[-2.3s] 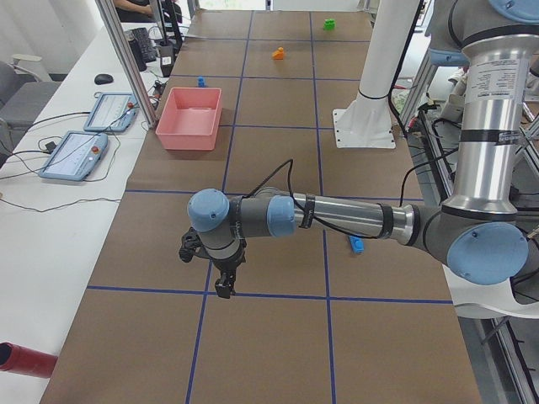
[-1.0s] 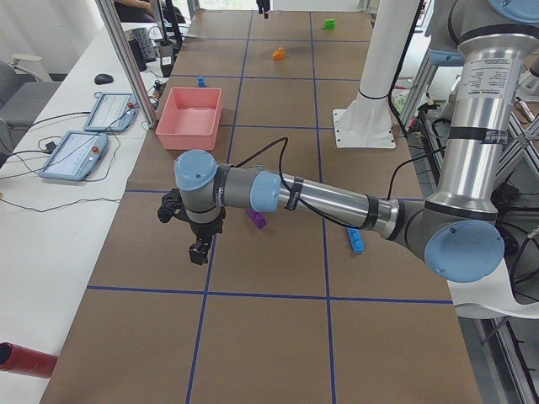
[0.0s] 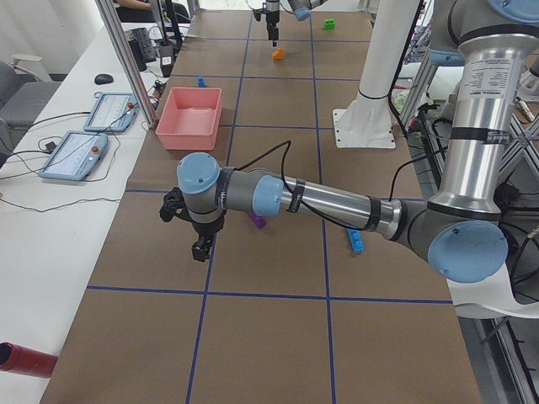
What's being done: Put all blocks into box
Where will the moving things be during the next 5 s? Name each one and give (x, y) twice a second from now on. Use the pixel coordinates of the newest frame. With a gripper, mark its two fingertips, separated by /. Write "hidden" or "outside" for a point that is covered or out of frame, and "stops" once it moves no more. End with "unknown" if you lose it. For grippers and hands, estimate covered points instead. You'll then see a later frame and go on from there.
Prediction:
orange block: (278, 54) (278, 54) (278, 51) (278, 48) (262, 36) (247, 24) (235, 23) (225, 36) (215, 49) (210, 57) (204, 66)
robot's left gripper: (206, 256)/(219, 229) (206, 257)/(219, 230) (206, 256)/(219, 229) (206, 253)/(217, 225) (213, 222)/(221, 198) (226, 209)/(236, 189) (238, 213)/(253, 197) (245, 220)/(260, 205) (247, 225)/(261, 209) (252, 224)/(265, 210) (255, 223)/(264, 215)
robot's right gripper: (274, 46)/(269, 40) (276, 57)/(273, 50) (277, 59)/(275, 54) (276, 55)/(275, 52) (262, 43)/(261, 40) (244, 31)/(244, 28) (230, 32)/(232, 29) (218, 47)/(221, 44) (211, 57)/(214, 54) (207, 63)/(211, 60) (200, 71)/(204, 68)

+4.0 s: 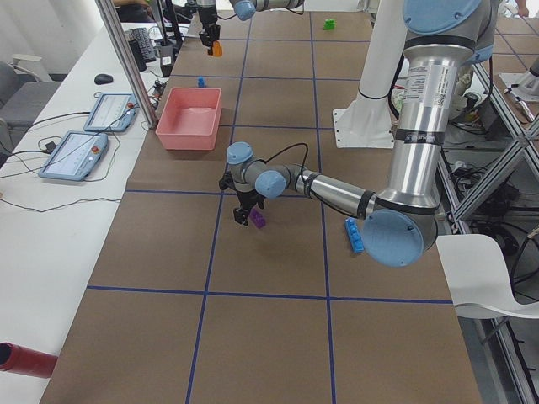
orange block: (216, 49) (210, 57) (204, 66) (198, 74) hidden hidden hidden hidden (203, 123) stops
purple block: (255, 217) (257, 214) (258, 211) (259, 208) (249, 187) (239, 165) (225, 145) (207, 126) (189, 106) (187, 108) (188, 117)
robot's left gripper: (246, 225)/(261, 209) (252, 224)/(265, 210) (255, 223)/(264, 215) (259, 214)/(264, 209) (255, 197)/(260, 191) (238, 167)/(243, 161) (215, 120)/(217, 113) (197, 107)/(199, 101) (190, 108)/(193, 102) (194, 105)/(196, 99) (190, 109)/(192, 104)
robot's right gripper: (211, 56)/(215, 54) (207, 62)/(211, 60) (201, 70)/(204, 67) (193, 79)/(196, 76) (193, 94)/(195, 91) (190, 93)/(194, 87) (189, 63)/(192, 53) (190, 55)/(190, 45) (199, 71)/(198, 60) (201, 85)/(200, 74) (201, 87)/(201, 77)

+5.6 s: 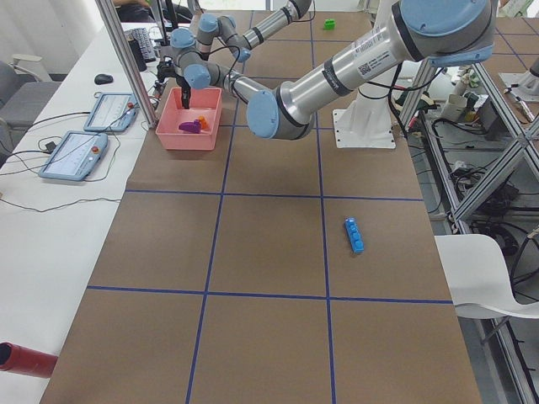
small blue block: hidden hidden hidden hidden (193, 87) (194, 110) (190, 112) stops
robot's left gripper: (187, 109)/(189, 96) (184, 104)/(186, 86) (184, 122)/(188, 102) (201, 149)/(210, 130) (232, 151)/(244, 138) (272, 155)/(286, 142) (299, 173)/(314, 161) (319, 200)/(337, 189) (334, 220)/(354, 210) (343, 231)/(363, 221) (344, 234)/(363, 224)
robot's right gripper: (195, 81)/(195, 77) (183, 62)/(183, 58) (185, 64)/(186, 61) (188, 85)/(191, 81) (190, 92)/(194, 88) (189, 99)/(197, 91) (183, 89)/(193, 81) (178, 75)/(190, 68) (176, 68)/(187, 61) (178, 67)/(190, 61) (178, 63)/(190, 57)

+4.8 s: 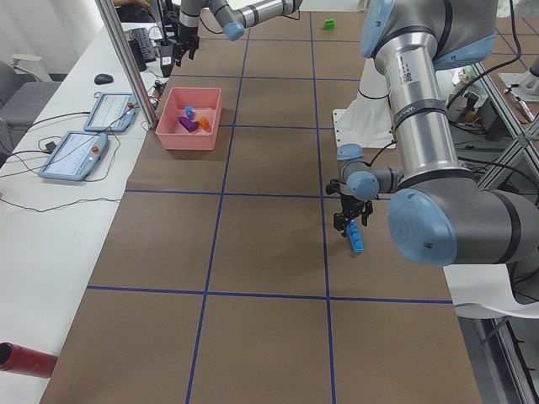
long blue block: (355, 235) (355, 235) (355, 235) (358, 235) (346, 208) (334, 180) (316, 154) (282, 134) (251, 118) (222, 107) (219, 104)
robot's left gripper: (344, 236)/(363, 226) (345, 234)/(362, 224) (346, 234)/(361, 226) (350, 232)/(357, 228) (352, 215)/(359, 211) (341, 182)/(346, 176) (308, 156)/(311, 150) (278, 136)/(281, 130) (239, 114)/(241, 107) (216, 109)/(218, 103) (215, 107)/(217, 100)
robot's right gripper: (179, 67)/(190, 60) (181, 55)/(191, 47) (188, 47)/(197, 38) (190, 40)/(198, 29) (199, 34)/(205, 23) (224, 28)/(227, 17) (254, 22)/(254, 13) (282, 18)/(279, 11) (305, 19)/(301, 12) (317, 24)/(312, 18) (323, 27)/(320, 20)

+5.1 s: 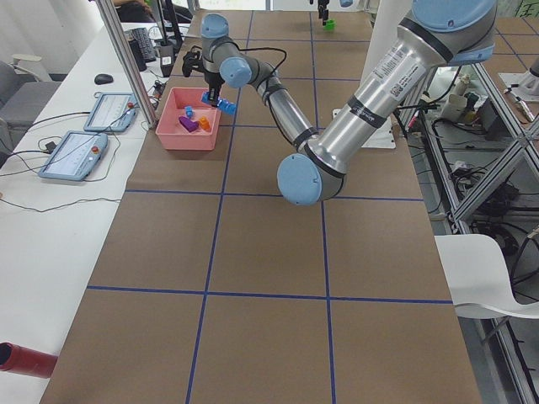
long blue block: (219, 104) (215, 101) (211, 99) (204, 97) (191, 95) (187, 95) (189, 97) (190, 101) (190, 107) (188, 114) (182, 129)
robot's left gripper: (215, 107)/(217, 100) (215, 106)/(217, 99) (213, 106)/(215, 99) (197, 95)/(199, 89) (185, 94)/(187, 88) (183, 100)/(184, 94) (187, 101)/(188, 95) (188, 101)/(189, 95) (188, 102)/(189, 96) (186, 105)/(187, 96) (179, 103)/(181, 86)
robot's right gripper: (324, 27)/(321, 20) (328, 28)/(324, 22) (328, 29)/(326, 25) (327, 29)/(326, 27) (325, 29)/(324, 28) (324, 29)/(323, 28) (325, 27)/(323, 25) (317, 18)/(316, 15) outside outside outside

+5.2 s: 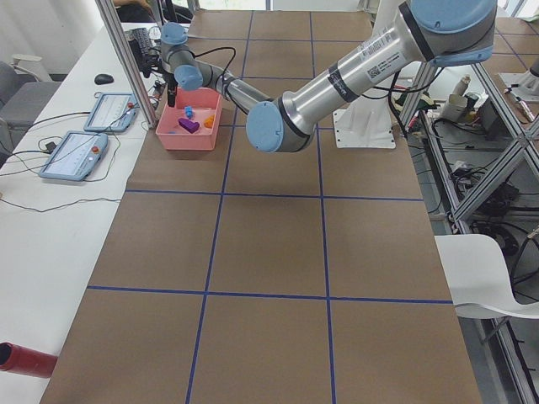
green block: hidden hidden (187, 72) (189, 81) (192, 95) (194, 106) (196, 117) stops
robot's left gripper: (173, 106)/(175, 88) (155, 132)/(158, 111) (157, 163)/(161, 140) (166, 187)/(172, 163) (169, 191)/(175, 167) (170, 195)/(177, 171) (173, 225)/(185, 202) (184, 258)/(201, 238) (212, 254)/(227, 233) (228, 275)/(240, 250) (233, 295)/(241, 266)
robot's right gripper: outside (211, 10)/(211, 7) (187, 59)/(188, 55) (187, 88)/(187, 84) (187, 94)/(189, 86) (187, 82)/(190, 72) (206, 55)/(205, 44) (234, 30)/(231, 21) (247, 21)/(245, 14) (260, 13)/(260, 7) (273, 5)/outside

